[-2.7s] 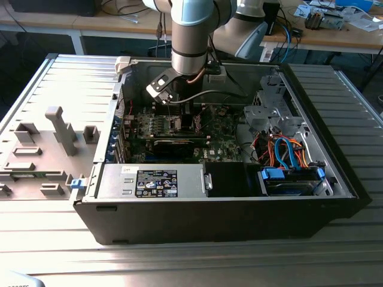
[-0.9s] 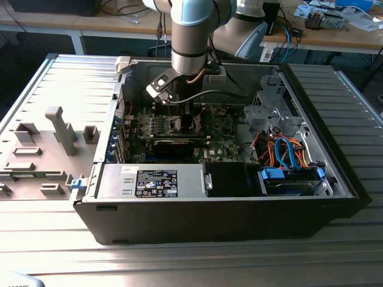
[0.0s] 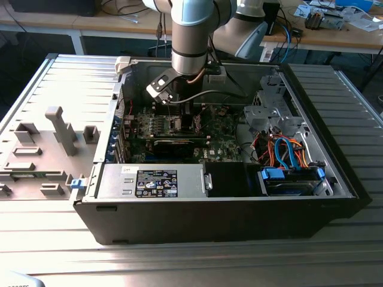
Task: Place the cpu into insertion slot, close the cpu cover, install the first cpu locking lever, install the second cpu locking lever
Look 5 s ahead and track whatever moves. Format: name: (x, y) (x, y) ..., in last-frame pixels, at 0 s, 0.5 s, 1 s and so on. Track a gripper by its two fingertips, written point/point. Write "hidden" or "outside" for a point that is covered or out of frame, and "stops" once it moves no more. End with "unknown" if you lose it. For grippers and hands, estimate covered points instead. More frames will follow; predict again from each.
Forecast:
gripper: (185, 135)/(184, 124) (186, 136)/(184, 121) (185, 135)/(184, 121) (186, 134)/(184, 119) (185, 132)/(184, 121) (185, 130)/(184, 125) stops

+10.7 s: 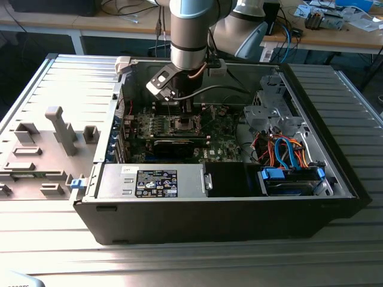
gripper: (185, 126)/(185, 125) (185, 124)/(185, 124) (185, 122)/(185, 122) (185, 121)/(185, 121) (185, 119)/(185, 118) (185, 117)/(185, 117) (185, 116)/(185, 116) (185, 113)/(185, 113) (185, 110)/(185, 110) (185, 107)/(185, 107) (185, 106)/(185, 106)

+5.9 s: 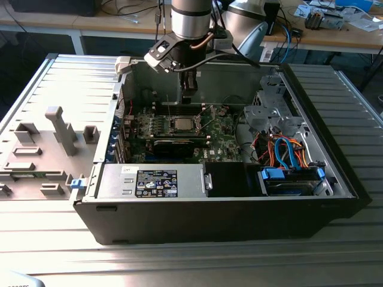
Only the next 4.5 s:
gripper: (186, 106)/(185, 106) (186, 107)/(186, 107) (187, 108)/(187, 108) (189, 108)/(189, 108) (192, 109)/(192, 108) (197, 109)/(196, 108) (200, 109)/(200, 108) (202, 109)/(202, 108) (204, 109)/(204, 108) (205, 109)/(205, 109)

